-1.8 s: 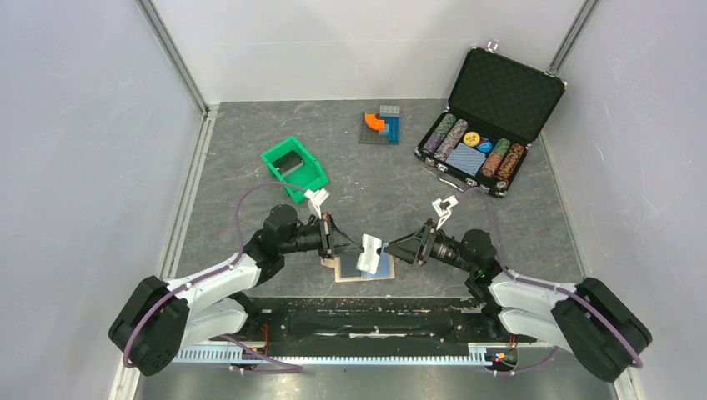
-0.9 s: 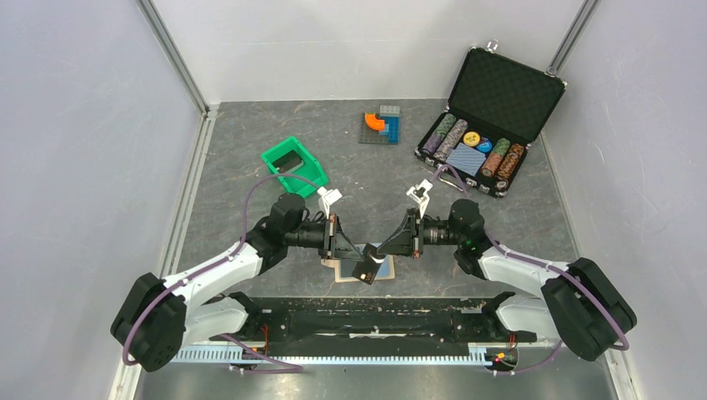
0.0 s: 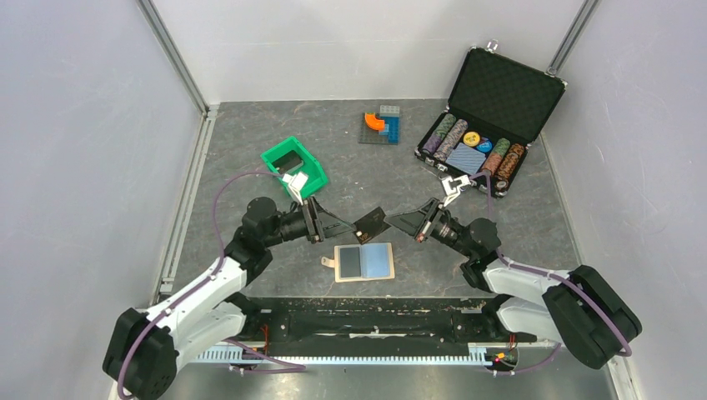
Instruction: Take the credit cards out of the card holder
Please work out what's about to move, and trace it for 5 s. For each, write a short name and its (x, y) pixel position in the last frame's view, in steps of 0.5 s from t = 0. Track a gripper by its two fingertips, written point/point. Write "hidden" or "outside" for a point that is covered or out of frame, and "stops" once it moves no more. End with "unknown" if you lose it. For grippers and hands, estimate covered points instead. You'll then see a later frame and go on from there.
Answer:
black credit card: (371, 224) (371, 220) (359, 204) (326, 170) (282, 153) (283, 158) (285, 161) stops
robot's left gripper: (350, 227)/(355, 226) (356, 224)/(358, 222) (359, 222)/(359, 222) (320, 179)/(320, 179) (277, 153)/(277, 153) (277, 159)/(277, 159) (276, 157)/(276, 157) (275, 154)/(276, 153) (272, 153)/(275, 149) (289, 155)/(291, 154) (297, 165)/(297, 165)
robot's right gripper: (385, 216)/(385, 216) (388, 213)/(388, 213) (387, 212)/(387, 212) (387, 219)/(396, 218) (387, 229)/(402, 224) (386, 229)/(401, 225) stops

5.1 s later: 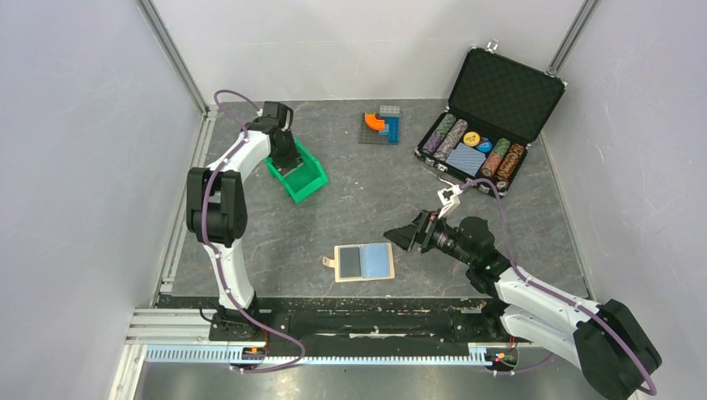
robot's left gripper: (296, 165)/(296, 165) (296, 170)/(296, 170) (293, 163)/(293, 163) (297, 158)/(298, 158) (329, 225)/(334, 224) (324, 253)/(331, 251) (329, 261)/(337, 260) (325, 263)/(335, 262) (321, 268)/(331, 266) (333, 267)/(333, 267) (336, 266)/(336, 266)
robot's right gripper: (385, 233)/(399, 230) (384, 233)/(399, 230) (384, 233)/(399, 231) (385, 238)/(400, 236) (379, 261)/(393, 258) (378, 262)/(393, 260) (376, 260)/(392, 258) (375, 257)/(392, 254) (375, 255)/(390, 252) (372, 259)/(386, 255) (369, 259)/(370, 259)

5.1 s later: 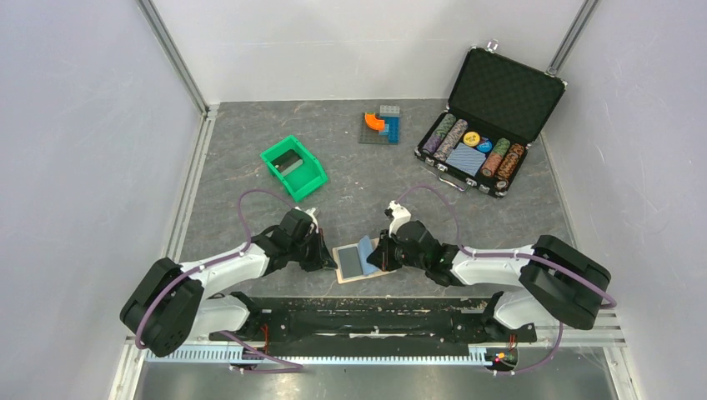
robot's right gripper: (368, 259)/(368, 259) (371, 253)/(386, 248) (363, 244)/(381, 236) (351, 259)/(372, 247) (352, 261)/(367, 253) (355, 258)/(370, 250) (354, 256)/(372, 248) (353, 257)/(370, 248) (356, 255)/(371, 248) (359, 251)/(376, 242) (354, 260)/(372, 249)

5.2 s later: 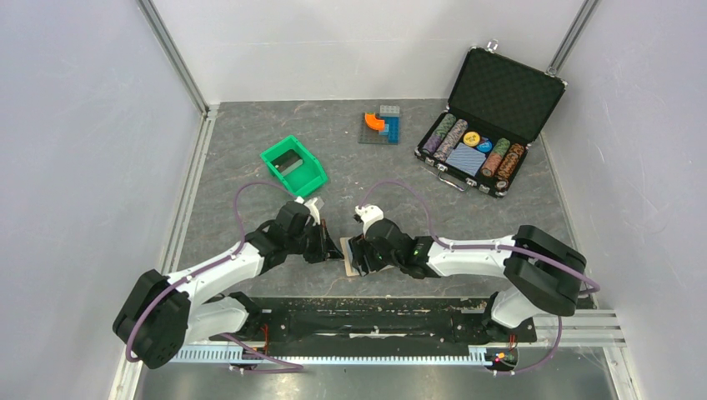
robot's left gripper: (343, 256)/(343, 256) (343, 257)/(343, 257) (342, 257)/(342, 257) (333, 261)/(333, 261) (319, 242)/(326, 240) (349, 240)/(353, 239) (357, 244)/(360, 243) (356, 248)/(360, 247) (357, 249)/(361, 247) (359, 249)/(359, 249) (354, 248)/(354, 248)
robot's right gripper: (354, 263)/(372, 252) (358, 258)/(374, 248) (363, 253)/(379, 244) (378, 239)/(395, 232) (380, 239)/(389, 235) (371, 244)/(376, 242) (375, 249)/(377, 248) stops

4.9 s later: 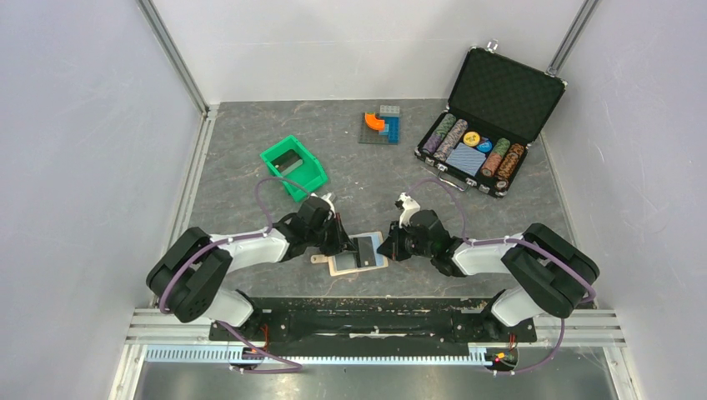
black credit card: (365, 252) (351, 246) (339, 249) (339, 241) (355, 256) (358, 258) (362, 251) (367, 232) (371, 223) (374, 213) (375, 210)
robot's left gripper: (356, 249)/(356, 249) (346, 242)/(346, 242) (334, 244)/(334, 244) (334, 236)/(334, 236) (349, 250)/(349, 250) (354, 252)/(354, 252) (349, 241)/(354, 241) (345, 220)/(352, 221) (360, 221)/(362, 220) stops
robot's right gripper: (379, 249)/(380, 249) (380, 249)/(381, 249) (384, 249)/(384, 248) (382, 245)/(390, 240) (376, 247)/(384, 232) (371, 251)/(371, 247) (374, 244)/(374, 243) (384, 221)/(384, 221) (390, 209)/(390, 209) stops

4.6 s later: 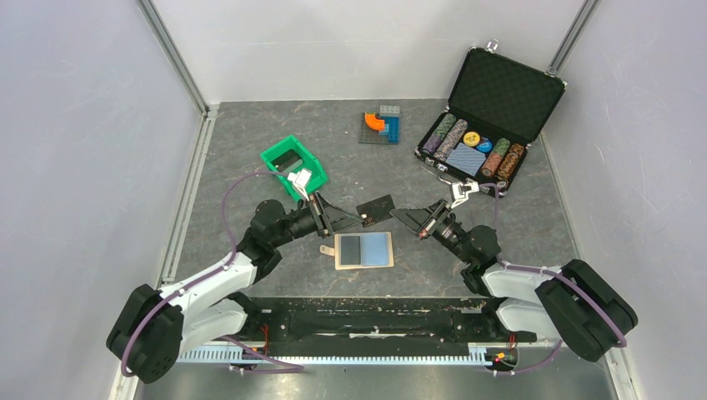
black credit card: (376, 210) (375, 211) (370, 205) (322, 170) (285, 151) (282, 155) (284, 158) stops
robot's left gripper: (360, 218)/(362, 217) (362, 217)/(362, 217) (359, 211)/(359, 211) (310, 168)/(310, 168) (278, 154)/(278, 154) (276, 155)/(276, 155) (277, 160)/(277, 160) (276, 159)/(276, 159) (275, 158)/(275, 158) (272, 148)/(274, 145) (285, 159)/(288, 155)
robot's right gripper: (391, 210)/(391, 210) (390, 212)/(390, 212) (390, 215)/(391, 217) (390, 223)/(400, 223) (393, 229)/(409, 227) (396, 225)/(414, 223) (396, 224)/(416, 222) (396, 225)/(416, 223) (396, 225)/(416, 223) (395, 223)/(415, 221) (391, 231)/(411, 229)

